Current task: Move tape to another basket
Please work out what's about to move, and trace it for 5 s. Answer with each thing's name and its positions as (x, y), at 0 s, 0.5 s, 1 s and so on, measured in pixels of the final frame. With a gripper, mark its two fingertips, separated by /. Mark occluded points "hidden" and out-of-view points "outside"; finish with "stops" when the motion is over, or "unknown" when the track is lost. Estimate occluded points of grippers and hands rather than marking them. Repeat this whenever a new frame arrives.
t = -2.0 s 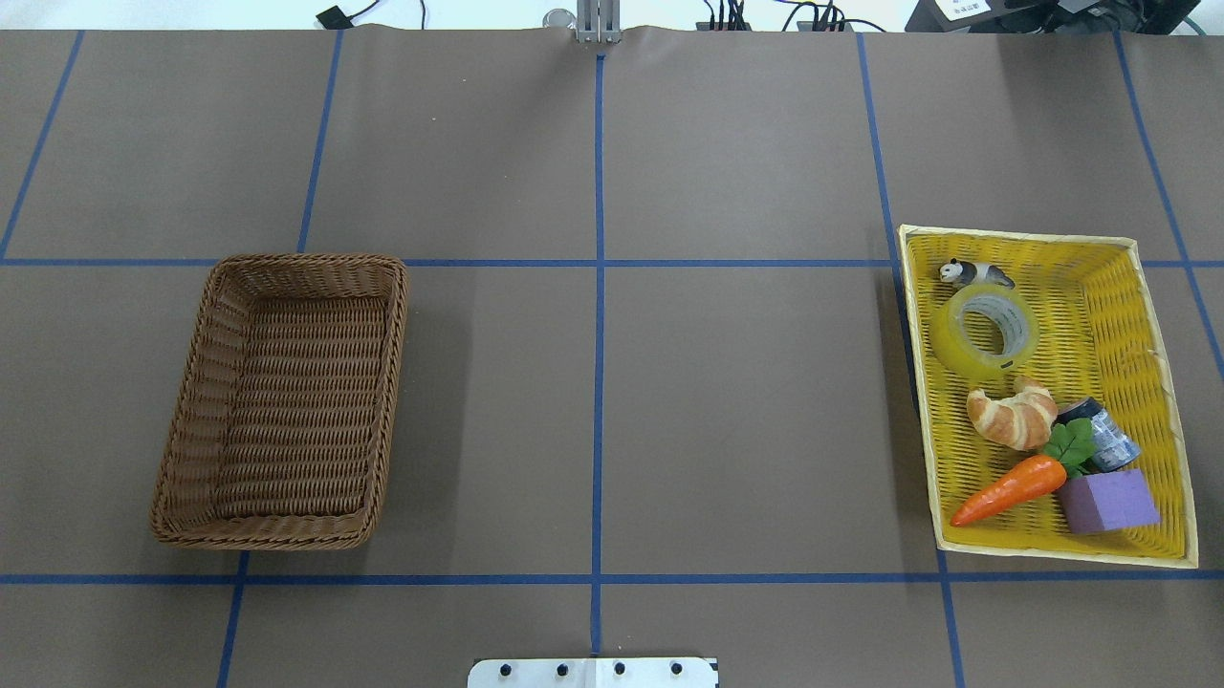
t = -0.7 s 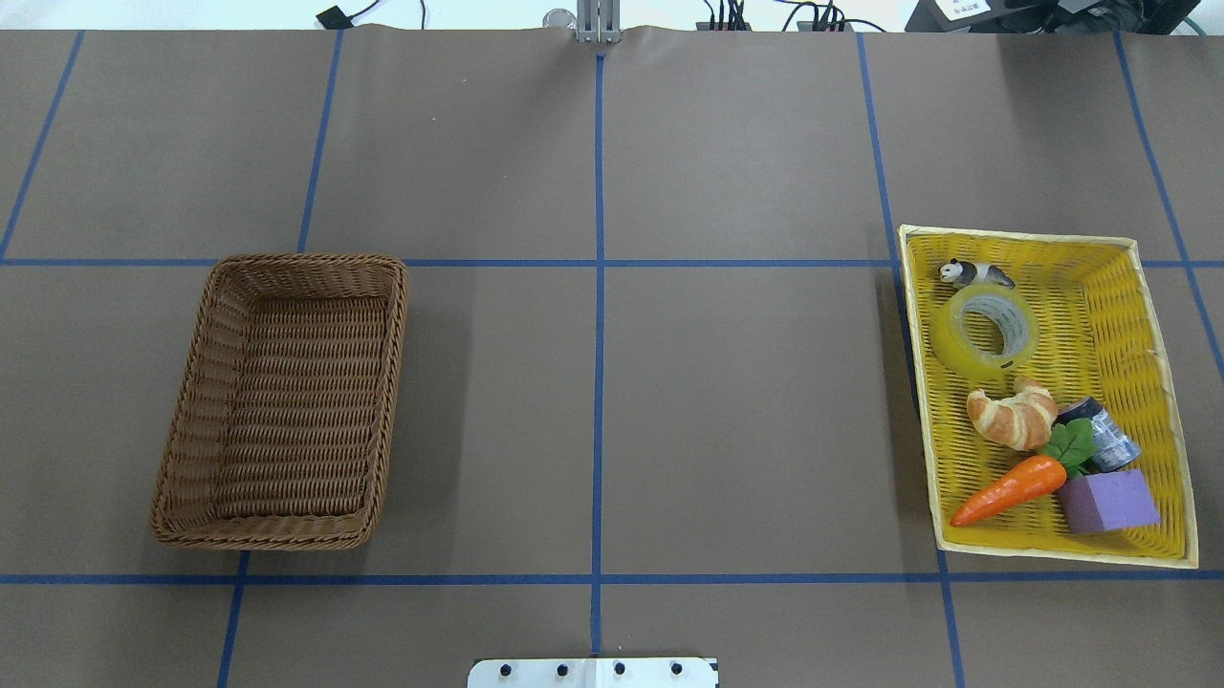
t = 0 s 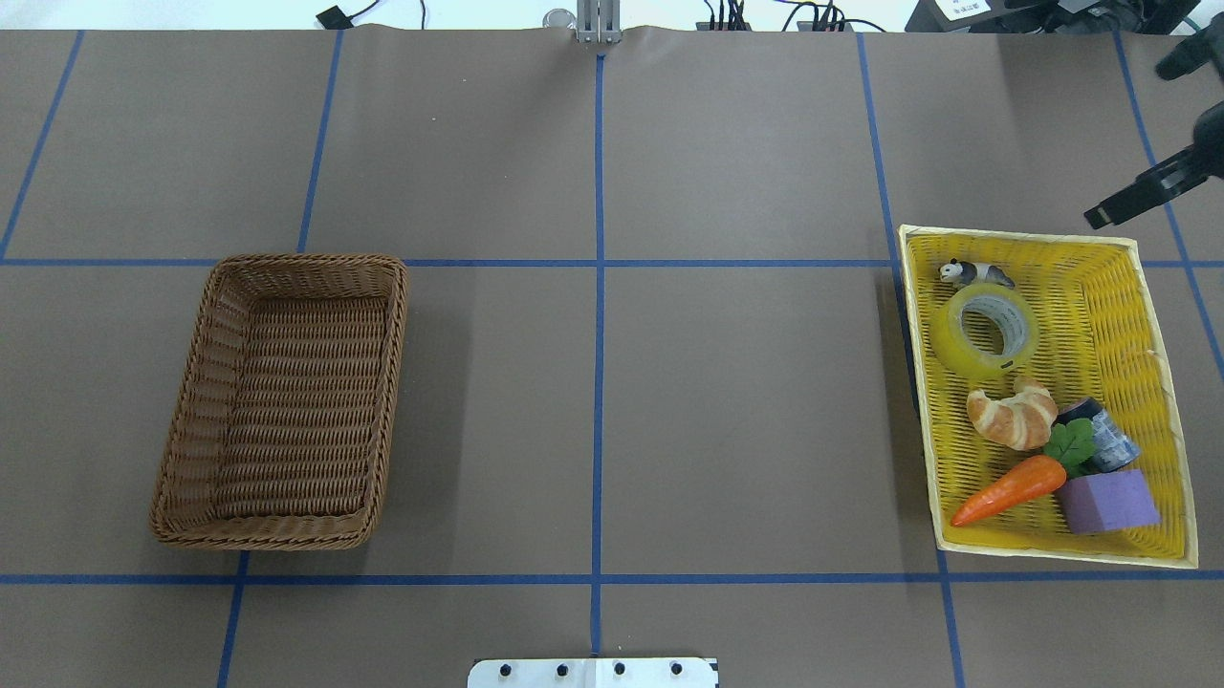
yellow tape roll: (983, 331) (983, 331) (983, 331) (982, 330) (978, 327) (971, 316) (931, 229) (796, 157) (692, 185) (618, 240) (573, 293)
robot's left gripper: outside outside outside outside outside outside outside outside outside (22, 153)/(19, 82) (143, 165)/(89, 78)
robot's right gripper: (1084, 225)/(1140, 192) (990, 289)/(1044, 263) (1004, 322)/(1059, 300) (994, 339)/(1047, 319) (997, 341)/(1025, 330) (999, 311)/(1011, 307) (957, 228)/(969, 225) (820, 165)/(834, 168) (707, 202)/(719, 210) (646, 260)/(655, 270) (596, 311)/(602, 319)

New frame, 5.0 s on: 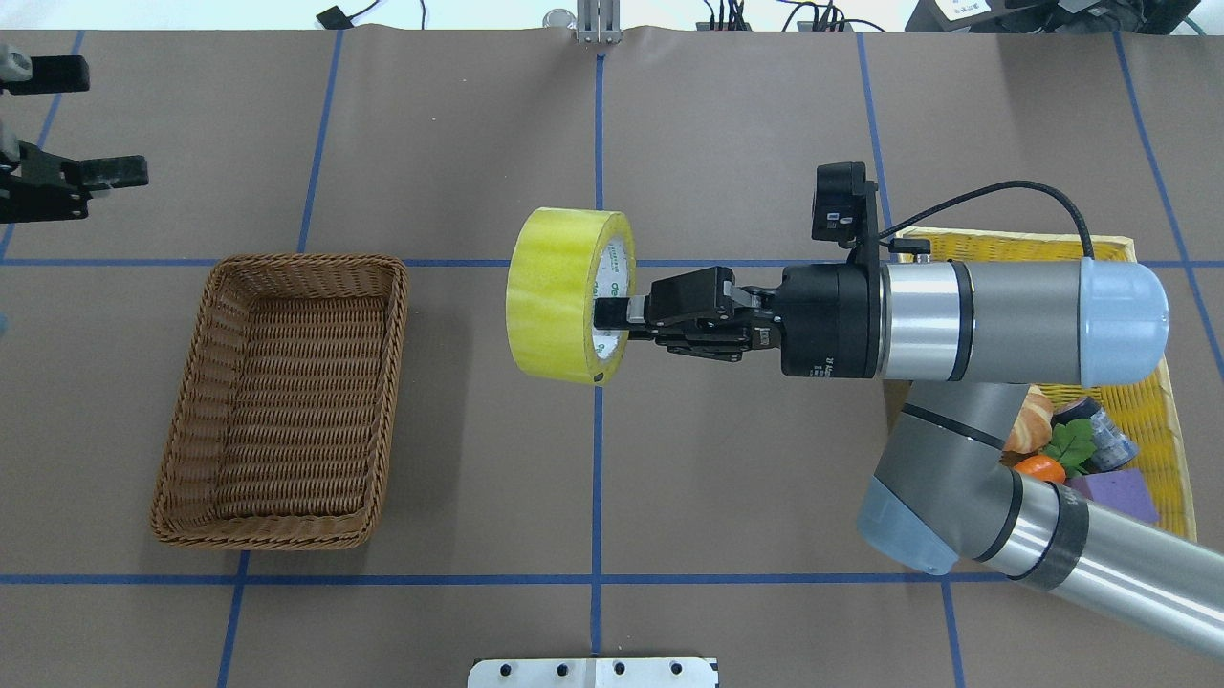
yellow tape roll: (570, 296) (535, 322) (507, 355) (498, 368) (486, 362) (476, 358) (476, 361) (481, 367) (466, 392) (391, 339) (312, 282)
robot's left gripper: (153, 164)/(97, 76) (295, 200)/(241, 106) (383, 262)/(343, 176) (427, 310)/(398, 228) (456, 342)/(431, 262) (483, 373)/(464, 300) (499, 372)/(489, 327) (501, 371)/(494, 337) (498, 366)/(494, 347) (485, 367)/(481, 349) (353, 267)/(351, 250)
robot's right gripper: (594, 313)/(600, 321) (563, 338)/(570, 346) (536, 369)/(544, 376) (529, 382)/(537, 389) (517, 377)/(526, 384) (506, 372)/(515, 379) (506, 373)/(515, 381) (511, 375)/(520, 382) (501, 361)/(522, 382) (558, 337)/(590, 371) (721, 232)/(756, 256)

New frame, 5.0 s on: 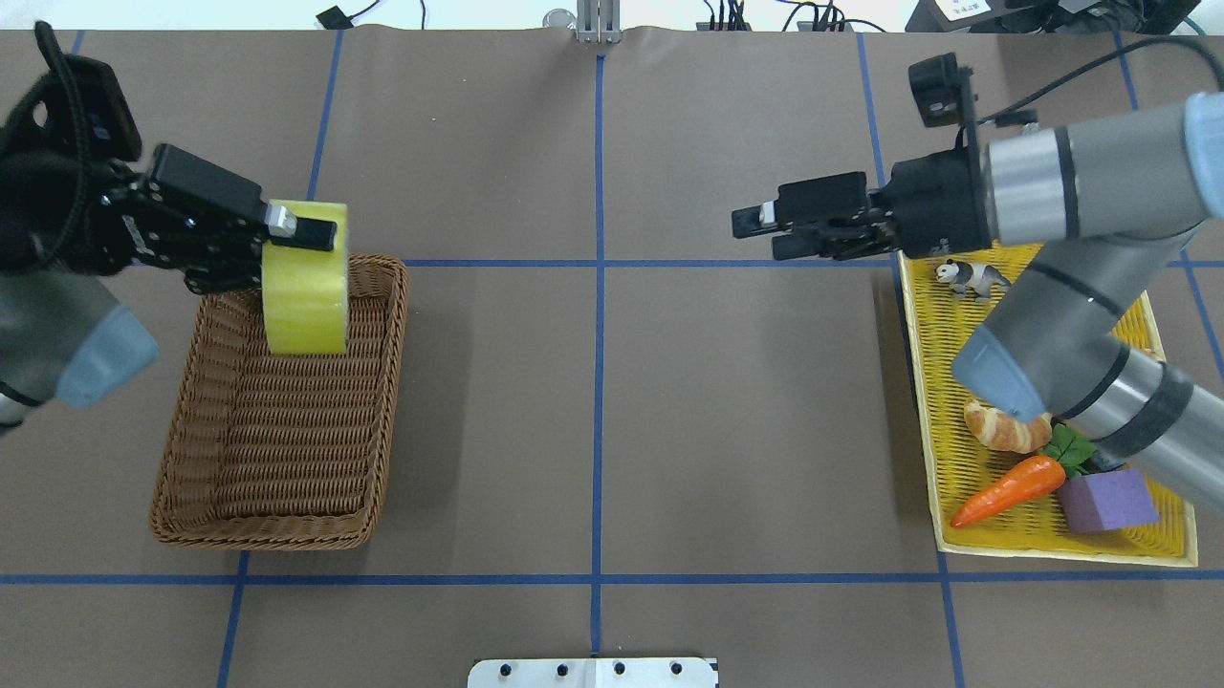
yellow tape roll: (306, 277) (212, 198) (196, 196) (180, 193) (177, 212) (213, 291) (256, 345) (293, 365) stops
robot's left gripper: (341, 256)/(340, 240) (242, 178)/(248, 165) (207, 176)/(216, 169) (197, 178)/(208, 175) (221, 216)/(237, 217) (253, 307)/(272, 311) (297, 354)/(314, 358) (310, 362)/(332, 367) (268, 337)/(338, 353) (105, 273)/(184, 294) outside
robot's right gripper: (733, 226)/(768, 248) (883, 150)/(927, 157) (999, 127)/(1057, 104) (1149, 125)/(1213, 80) outside outside outside outside outside outside outside

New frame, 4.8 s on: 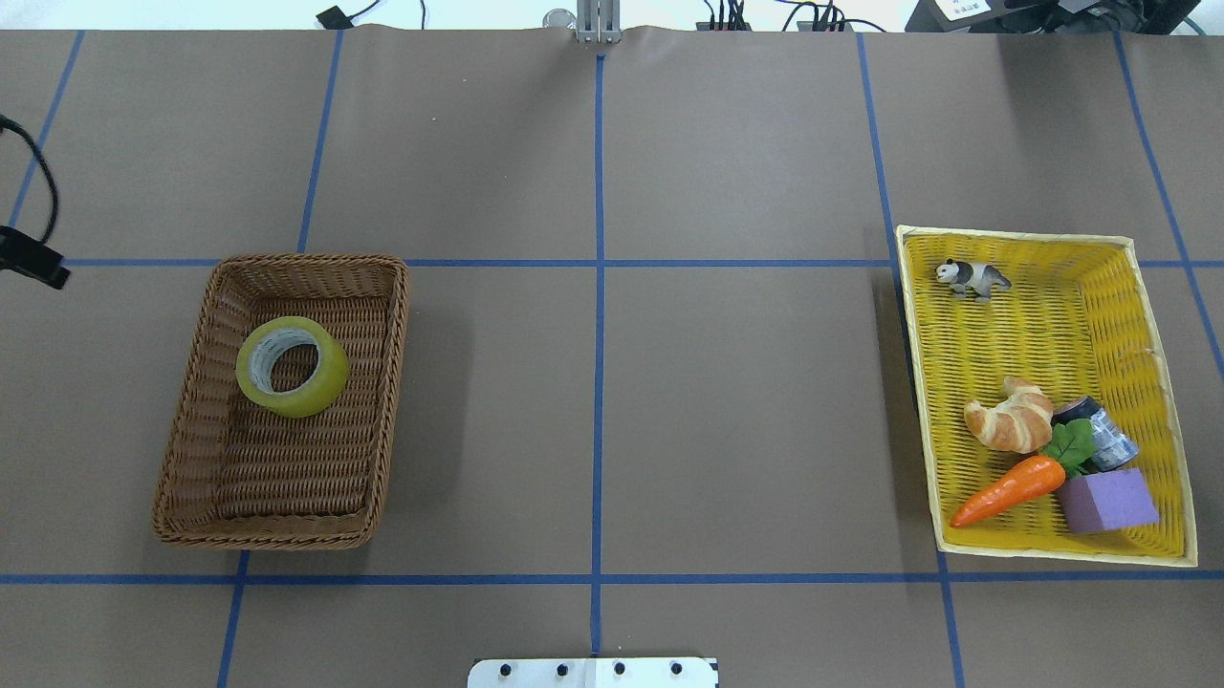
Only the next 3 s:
robot's left gripper: outside/(68, 280) outside outside outside stops

